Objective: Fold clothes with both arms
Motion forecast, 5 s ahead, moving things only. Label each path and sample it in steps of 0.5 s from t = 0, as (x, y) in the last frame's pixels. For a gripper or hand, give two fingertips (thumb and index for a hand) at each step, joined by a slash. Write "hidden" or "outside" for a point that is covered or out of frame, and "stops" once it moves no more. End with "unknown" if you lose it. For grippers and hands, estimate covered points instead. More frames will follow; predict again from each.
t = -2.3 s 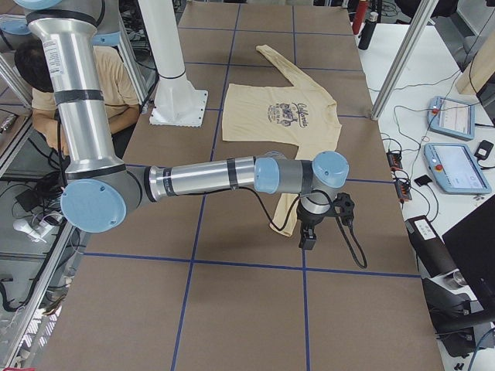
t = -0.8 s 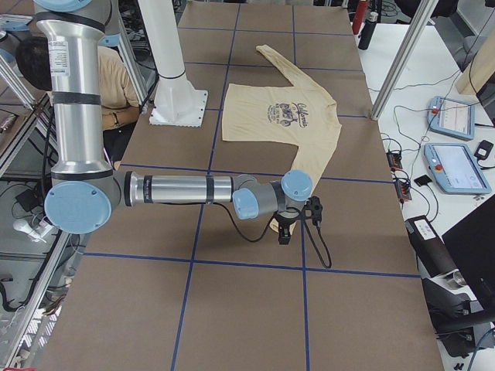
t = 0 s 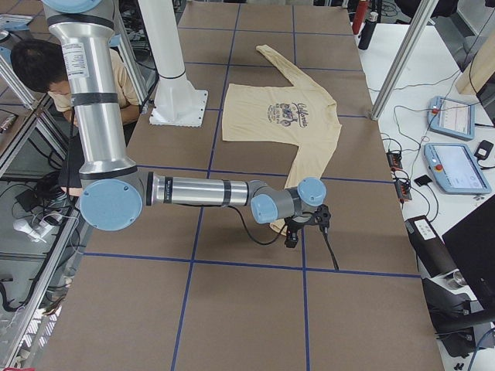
pale yellow long-sleeve shirt: (286, 121) (286, 121) (286, 121) (286, 121) (286, 121) (286, 121) (286, 121) (286, 119) (285, 115) (284, 111) (283, 110)
robot's right gripper: (287, 221)/(287, 243) (288, 219)/(289, 241) (295, 217)/(293, 238) (297, 220)/(295, 240) (293, 224)/(291, 243) (293, 225)/(290, 240) (291, 227)/(291, 227) (302, 198)/(302, 198) (317, 137)/(317, 137) (330, 85)/(330, 85) (325, 63)/(325, 63)

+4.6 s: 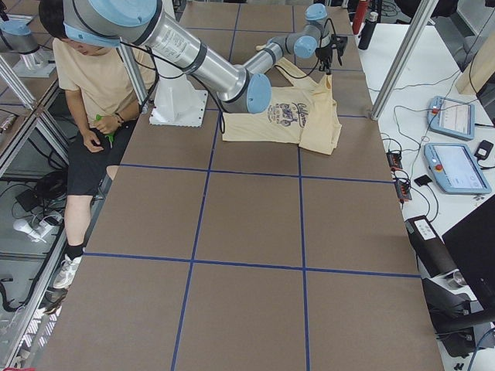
robot's left gripper: outside outside outside outside (288, 5)/(283, 10) (279, 28)/(276, 32) (275, 35)/(273, 39) (273, 38)/(270, 43) (269, 40)/(267, 45) (268, 43)/(266, 46) (267, 45)/(267, 46)
robot's right gripper: (329, 75)/(329, 76) (323, 61)/(323, 62) (314, 64)/(314, 66) (313, 55)/(310, 65) (314, 48)/(309, 63) (311, 71)/(307, 86) (306, 82)/(301, 99) (303, 83)/(298, 100) stops

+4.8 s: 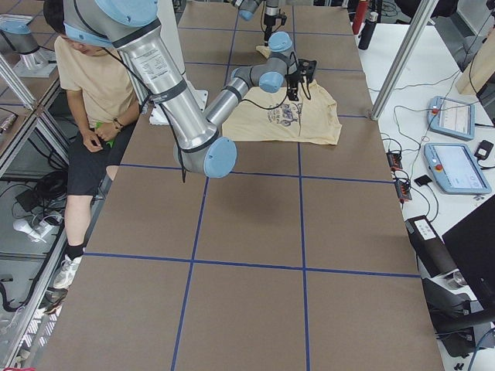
robot's left gripper: (268, 44)/(266, 46) (266, 45)/(266, 45) (264, 44)/(264, 44) (266, 43)/(264, 45) (266, 44)/(265, 46) (267, 45)/(266, 47) (267, 45)/(266, 47) (267, 45)/(266, 47) (267, 46)/(267, 46) (269, 45)/(269, 45) (285, 55)/(285, 55)
robot's right gripper: (302, 84)/(297, 101) (302, 84)/(297, 101) (302, 86)/(296, 103) (302, 86)/(296, 103) (302, 86)/(296, 104) (302, 87)/(296, 104) (302, 87)/(296, 104) (301, 88)/(296, 105) (301, 88)/(296, 105) (301, 90)/(296, 108) (299, 116)/(296, 134)

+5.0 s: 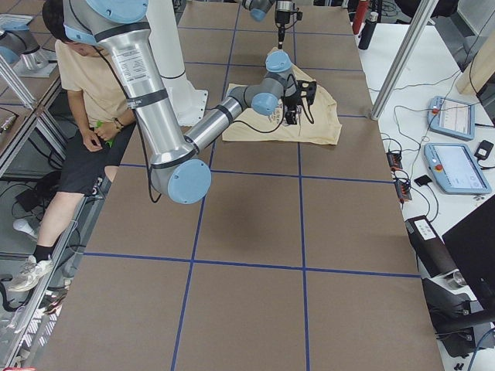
green-handled reacher stick: (108, 149) (94, 166) (86, 166) (82, 157) (81, 153) (83, 152) stops
hand on the right: (95, 128)/(98, 134) outside outside outside outside outside outside outside (105, 83)/(106, 91) stops
robot's left gripper: (286, 56)/(286, 56) (312, 72)/(312, 72) (319, 89)/(319, 89) (316, 105)/(317, 105) (308, 109)/(312, 110) (286, 94)/(292, 96) (276, 76)/(277, 79) (274, 71)/(274, 73) stops
robot's right gripper: (299, 119)/(296, 137) (298, 152)/(296, 170) (296, 169)/(294, 189) (297, 175)/(295, 195) (298, 171)/(296, 191) (283, 140)/(275, 158) (251, 123)/(241, 138) (233, 127)/(223, 141) (230, 130)/(220, 143) (228, 134)/(222, 143) (225, 136)/(225, 136)

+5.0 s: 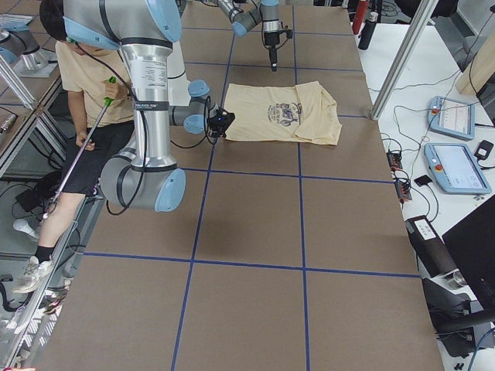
pale yellow long-sleeve shirt: (282, 114) (282, 114) (282, 114) (282, 114) (282, 114) (282, 114) (282, 114) (277, 114) (271, 114) (276, 115) (282, 117)
robot's left gripper: (272, 68)/(273, 70) (250, 71)/(253, 75) (230, 80)/(233, 85) (229, 82)/(232, 86) (229, 82)/(232, 86) (229, 83)/(231, 86) (230, 84)/(231, 86) (230, 83)/(230, 83) (224, 76)/(224, 76) (220, 69)/(220, 69) (250, 71)/(250, 71)
robot's right gripper: (225, 136)/(225, 136) (224, 134)/(224, 134) (224, 134)/(224, 135) (224, 135)/(224, 136) (224, 136)/(224, 136) (224, 136)/(224, 136) (225, 135)/(224, 136) (223, 134)/(223, 134) (206, 130)/(206, 131) (207, 125)/(207, 125) (244, 125)/(244, 125)

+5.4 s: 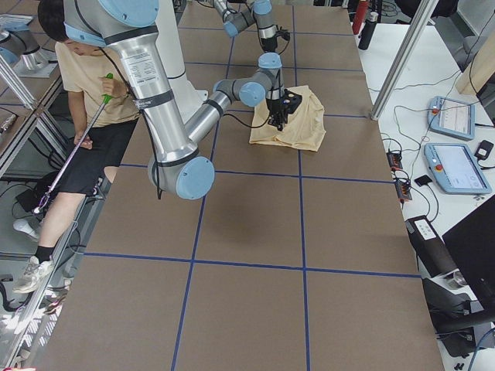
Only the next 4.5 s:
robot's left gripper: (278, 73)/(278, 73) (295, 77)/(295, 77) (306, 84)/(306, 84) (313, 81)/(313, 81) (314, 83)/(314, 83) (316, 83)/(317, 84) (315, 73)/(318, 75) (312, 63)/(314, 64) (314, 57)/(316, 58) (314, 56)/(316, 57)
robot's right gripper: (283, 131)/(283, 131) (305, 138)/(305, 138) (315, 141)/(315, 141) (319, 145)/(319, 145) (320, 144)/(320, 144) (324, 139)/(322, 143) (323, 124)/(315, 138) (298, 127)/(286, 140) (283, 131)/(271, 144) (279, 135)/(267, 147)

